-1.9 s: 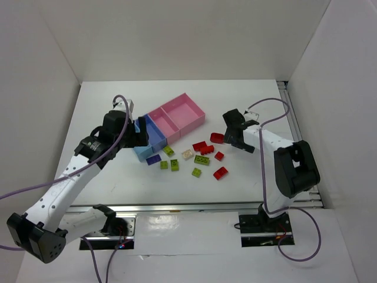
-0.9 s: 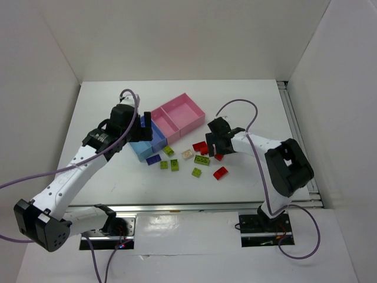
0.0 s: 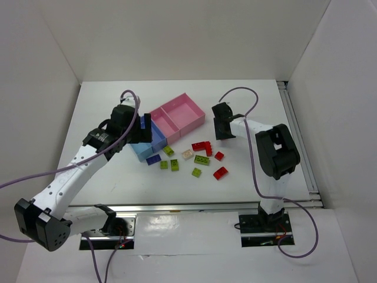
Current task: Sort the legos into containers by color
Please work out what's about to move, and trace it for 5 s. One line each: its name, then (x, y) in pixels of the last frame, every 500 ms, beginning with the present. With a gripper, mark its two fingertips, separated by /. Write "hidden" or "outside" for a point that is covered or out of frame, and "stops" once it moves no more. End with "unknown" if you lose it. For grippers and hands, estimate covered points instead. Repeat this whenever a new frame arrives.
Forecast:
narrow red lego: (209, 149) (209, 149) (209, 149) (209, 149) (209, 149) (209, 149) (209, 149) (210, 147) hidden hidden (190, 114)
robot's left gripper: (130, 133)/(151, 133) (128, 134)/(149, 133) (121, 140)/(141, 136) (121, 142)/(142, 139) (122, 142)/(143, 139) (124, 143)/(144, 140) stops
robot's right gripper: (221, 138)/(229, 137) (216, 126)/(223, 125) (188, 104)/(196, 103) (178, 105)/(194, 103) (202, 131)/(220, 130) (207, 153)/(220, 150) (206, 148)/(214, 146) (208, 146)/(212, 145) (204, 124)/(208, 124) (178, 103)/(191, 103) (208, 131)/(226, 131)

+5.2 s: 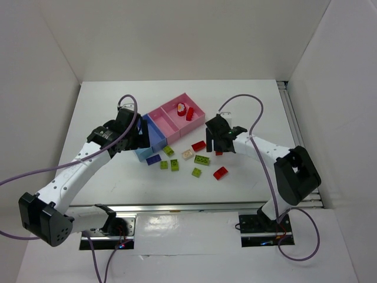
small square red lego: (219, 151) (220, 152) (214, 135) hidden (183, 123) stops
chunky red lego: (220, 173) (220, 173) (220, 173) (220, 173) (220, 173) (220, 173) (220, 173) (219, 172) (218, 171) hidden (184, 115)
small square green lego: (164, 165) (164, 165) (164, 165) (164, 165) hidden hidden hidden hidden hidden hidden (142, 150)
robot's left gripper: (125, 144)/(146, 142) (127, 145)/(147, 142) (132, 149)/(151, 148) (144, 168)/(159, 166) (153, 169)/(167, 167) (156, 169)/(169, 168) (162, 166)/(168, 165) (164, 153)/(171, 153) (147, 137)/(153, 136) (138, 144)/(144, 142) (138, 146)/(153, 142)
robot's right gripper: (213, 148)/(230, 147) (217, 149)/(224, 149) (210, 131)/(217, 132) (181, 106)/(197, 107) (204, 124)/(222, 126) (216, 167)/(235, 171) (212, 173)/(230, 177) (213, 171)/(224, 175) (212, 163)/(219, 165) (188, 117)/(195, 118) (187, 112)/(199, 113)

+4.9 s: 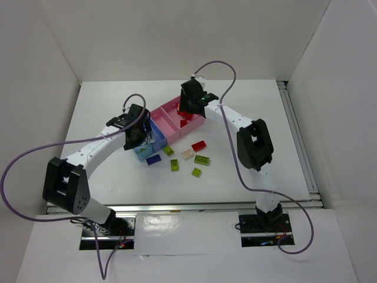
rectangular red lego: (199, 146) (199, 146) (199, 146) (199, 146) (196, 146) (196, 147) (196, 147) (196, 147) (196, 147) hidden (171, 108)
medium green lego: (174, 165) (174, 165) (174, 165) hidden hidden (137, 142) hidden (133, 141) (133, 141) hidden (133, 141)
cream lego brick: (187, 154) (187, 154) (187, 154) (187, 154) (187, 154) (187, 154) (187, 154) (187, 154) (187, 157) (187, 164) (187, 166)
robot's left gripper: (134, 147)/(150, 142) (163, 155)/(179, 157) (167, 167)/(181, 169) (170, 163)/(177, 164) (144, 138)/(151, 137) (133, 145)/(144, 141) (136, 144)/(153, 140) (134, 137)/(151, 134) (135, 138)/(153, 134) (138, 140)/(155, 137) (148, 164)/(165, 167)
robot's right gripper: (183, 109)/(196, 110) (201, 131)/(218, 132) (206, 146)/(224, 148) (199, 144)/(215, 150) (194, 138)/(206, 145) (202, 138)/(205, 140) (193, 110)/(202, 113) (190, 144)/(208, 143) (189, 150)/(203, 148) (190, 142)/(203, 142) (173, 101)/(191, 102)

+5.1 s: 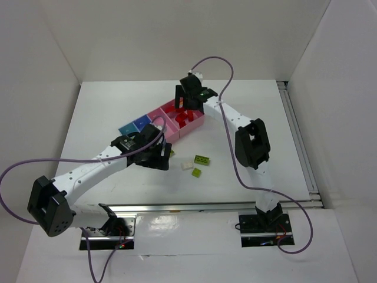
long green lego: (201, 160) (201, 160) (201, 160) (201, 160) hidden (185, 114) (187, 119) (187, 119) (187, 119) hidden (187, 119)
robot's left gripper: (150, 164)/(167, 167) (149, 159)/(166, 161) (154, 159)/(170, 162) (155, 161)/(170, 163) (159, 164)/(174, 167) (161, 175)/(176, 179) (186, 173)/(200, 178) (194, 172)/(206, 177) (196, 173)/(200, 175) (190, 149)/(196, 151) (139, 135)/(145, 134)
robot's right gripper: (179, 106)/(196, 106) (200, 150)/(217, 147) (197, 164)/(213, 157) (199, 161)/(207, 157) (195, 145)/(201, 143) (184, 111)/(202, 109) (225, 111)/(244, 116) (229, 117)/(248, 122) (232, 117)/(251, 122) (231, 113)/(249, 118) (190, 101)/(207, 100)

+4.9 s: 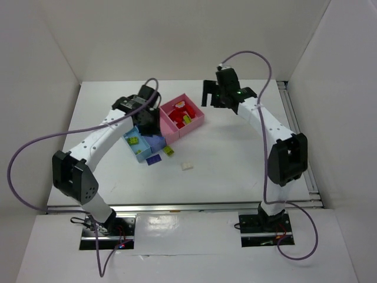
long green lego: (187, 119) (187, 119) (187, 119) (187, 120) (188, 119) (186, 117) (169, 118) (141, 130) (137, 145) stops
robot's left gripper: (153, 136)/(159, 135) (131, 140)/(137, 138) (130, 148)/(135, 146) (126, 147)/(141, 142) (126, 146)/(141, 141) (126, 140)/(142, 135) (120, 129)/(136, 123) (113, 114)/(128, 105) (111, 116)/(126, 107) (111, 119)/(126, 111) (113, 123)/(128, 115)
robot's right gripper: (203, 103)/(221, 104) (179, 108)/(191, 107) (181, 119)/(192, 116) (184, 120)/(190, 118) (185, 120)/(189, 119) (182, 113)/(186, 112) (167, 112)/(170, 111) (134, 127)/(138, 125) (131, 137)/(142, 132) (162, 145)/(172, 140) (164, 156)/(177, 149)

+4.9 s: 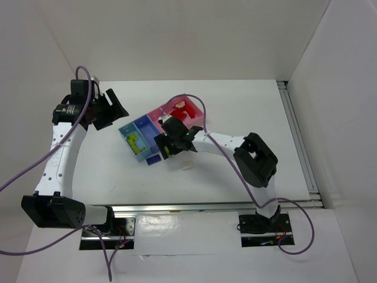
small square green lego: (138, 152) (138, 152) (138, 152) (138, 152) (138, 152) hidden hidden hidden (133, 146) (133, 146) hidden
green lego brick: (168, 151) hidden hidden hidden (138, 142) hidden hidden hidden (136, 140) (136, 140) hidden
robot's left gripper: (112, 122)/(127, 114) (112, 124)/(128, 116) (112, 124)/(127, 116) (111, 123)/(126, 115) (105, 120)/(121, 111) (122, 137)/(136, 131) (148, 165)/(159, 164) (141, 157)/(152, 154) (141, 138)/(151, 135) (138, 132)/(149, 129) (131, 143)/(143, 140)
robot's right gripper: (163, 155)/(178, 147) (163, 151)/(173, 145) (166, 151)/(171, 148) (151, 138)/(157, 134) (131, 142)/(143, 134) (164, 149)/(177, 143) (182, 163)/(199, 157) (182, 166)/(196, 161) (184, 166)/(194, 162) (178, 151)/(187, 148) (160, 116)/(169, 113)

